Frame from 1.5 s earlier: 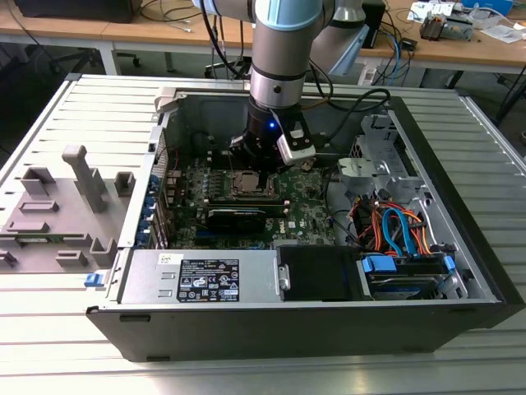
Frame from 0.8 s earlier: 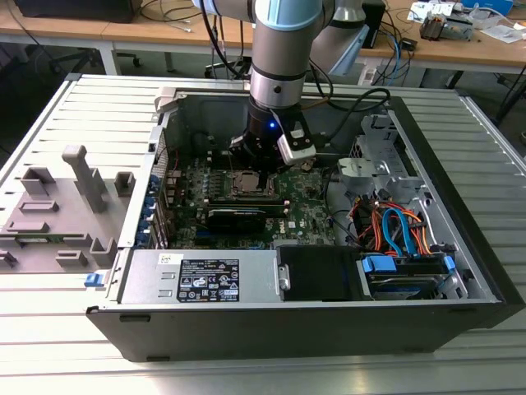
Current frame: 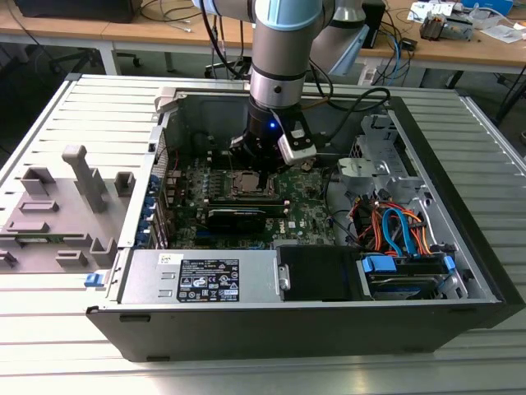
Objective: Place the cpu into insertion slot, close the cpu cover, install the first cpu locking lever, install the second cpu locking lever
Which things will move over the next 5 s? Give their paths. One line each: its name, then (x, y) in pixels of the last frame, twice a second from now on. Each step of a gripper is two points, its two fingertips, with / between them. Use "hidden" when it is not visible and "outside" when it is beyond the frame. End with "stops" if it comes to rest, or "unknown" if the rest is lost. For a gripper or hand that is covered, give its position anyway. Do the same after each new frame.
gripper: (262, 186)/(262, 186) (262, 181)/(262, 181) (262, 176)/(262, 176) (262, 172)/(261, 172) (262, 171)/(261, 171) (262, 171)/(261, 171) (262, 171)/(261, 171) (262, 170)/(261, 170) (262, 168)/(261, 168) (262, 165)/(261, 165) (262, 162)/(261, 162)

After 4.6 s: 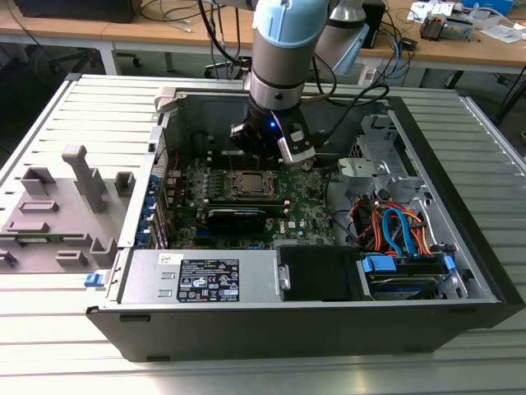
gripper: (262, 164)/(261, 164) (262, 161)/(261, 161) (262, 156)/(261, 156) (262, 154)/(261, 154) (262, 152)/(261, 152) (262, 149)/(262, 149) (262, 148)/(262, 148) (262, 149)/(262, 149) (262, 150)/(262, 150) stops

